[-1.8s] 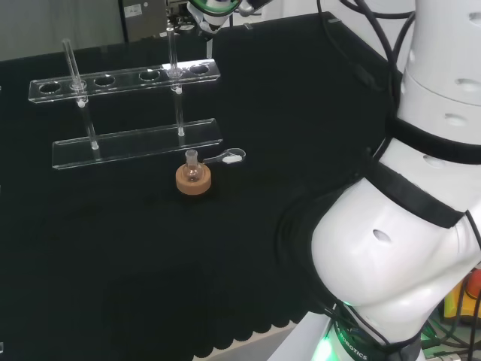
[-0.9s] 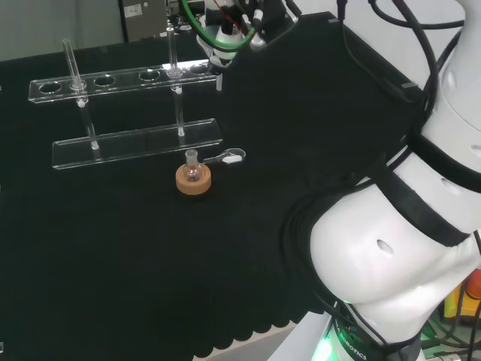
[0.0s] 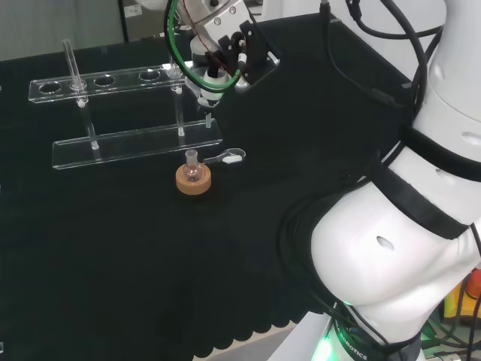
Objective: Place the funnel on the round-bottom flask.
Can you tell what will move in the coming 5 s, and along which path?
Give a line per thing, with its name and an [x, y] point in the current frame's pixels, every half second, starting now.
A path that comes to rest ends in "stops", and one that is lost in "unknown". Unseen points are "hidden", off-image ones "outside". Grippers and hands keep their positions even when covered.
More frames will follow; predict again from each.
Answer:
translucent plastic funnel: [208, 96] [199, 111] [190, 111] [189, 114] [189, 124] [189, 126] [190, 125] [191, 124] [191, 126] [192, 130] [196, 131]
robot's hand: [210, 87] [196, 105] [181, 105] [185, 106] [186, 117] [186, 118] [186, 119] [185, 121] [188, 120] [187, 123] [192, 124]

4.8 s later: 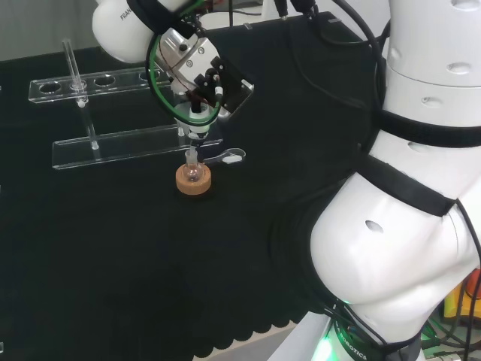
robot's hand: [192, 123] [193, 125] [189, 126] [183, 127] [180, 125] [188, 118] [193, 113] [196, 114] [194, 119] [187, 124] [182, 123]

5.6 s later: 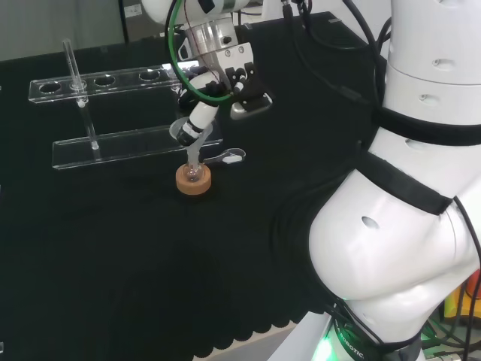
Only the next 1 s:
robot's hand: [180, 123] [178, 123] [182, 114]

